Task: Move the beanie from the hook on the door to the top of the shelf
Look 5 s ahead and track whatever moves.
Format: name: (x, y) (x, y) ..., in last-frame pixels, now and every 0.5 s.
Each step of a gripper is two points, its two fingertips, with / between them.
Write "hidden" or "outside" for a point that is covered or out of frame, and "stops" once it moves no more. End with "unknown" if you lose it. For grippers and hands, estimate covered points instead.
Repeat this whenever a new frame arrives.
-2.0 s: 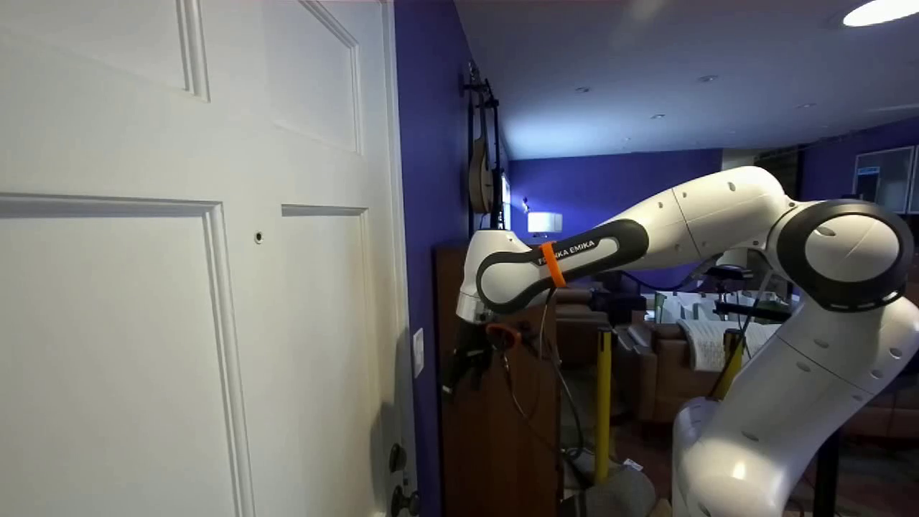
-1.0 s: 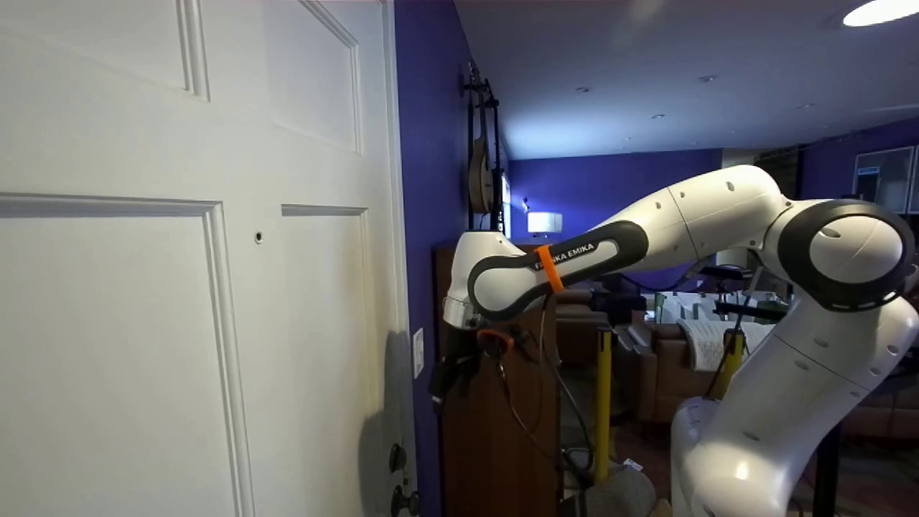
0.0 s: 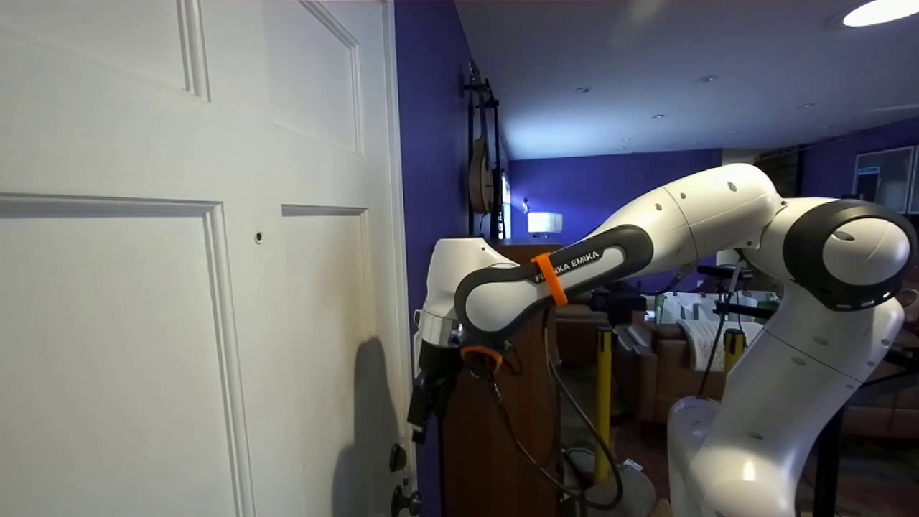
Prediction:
gripper: (439, 416)/(419, 440) (426, 454)/(403, 480) (422, 504)/outside (418, 508)/outside outside outside outside outside outside outside outside

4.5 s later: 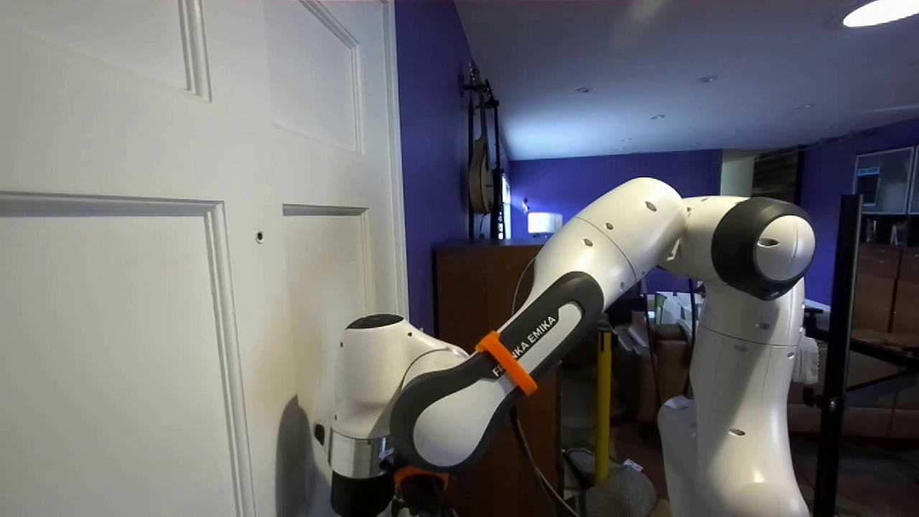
black beanie: hidden hidden hidden (362, 516) (399, 509) (426, 478) (429, 477) (434, 451) (462, 381) stops
gripper: outside outside outside outside (411, 491)/(411, 493) (429, 435)/(429, 437) (431, 432)/(430, 433) (439, 400)/(438, 401) (472, 341)/(471, 342) stops

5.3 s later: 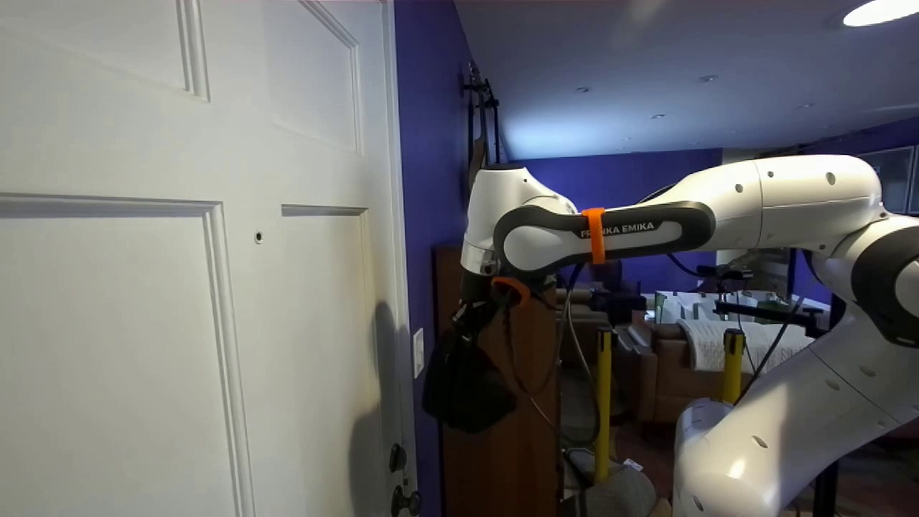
black beanie: (465, 388) (456, 346) (463, 297) (472, 278) (475, 263) (484, 236) (490, 220) (488, 218) (492, 215) (513, 217) (502, 221)
gripper: (470, 346)/(469, 346) (464, 311)/(463, 312) (469, 259)/(468, 259) (473, 253)/(472, 253) (477, 231)/(476, 231) (490, 200)/(488, 199) (493, 192)/(492, 192) (497, 189)/(496, 189) (486, 196)/(485, 195) (530, 190)/(529, 189) (501, 196)/(500, 195)

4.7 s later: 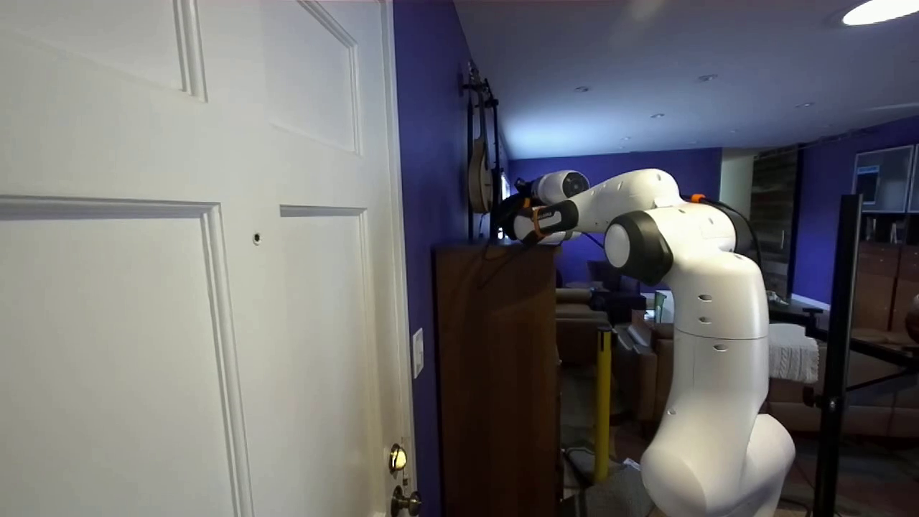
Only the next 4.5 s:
black beanie: (517, 218) (492, 223) (501, 227) stops
gripper: (521, 193)/(520, 193) (500, 199)/(496, 196) (512, 204)/(496, 194) (520, 213)/(496, 203) (519, 221)/(493, 213) (520, 224)/(494, 218) (519, 214)/(491, 213) (517, 202)/(488, 204) stops

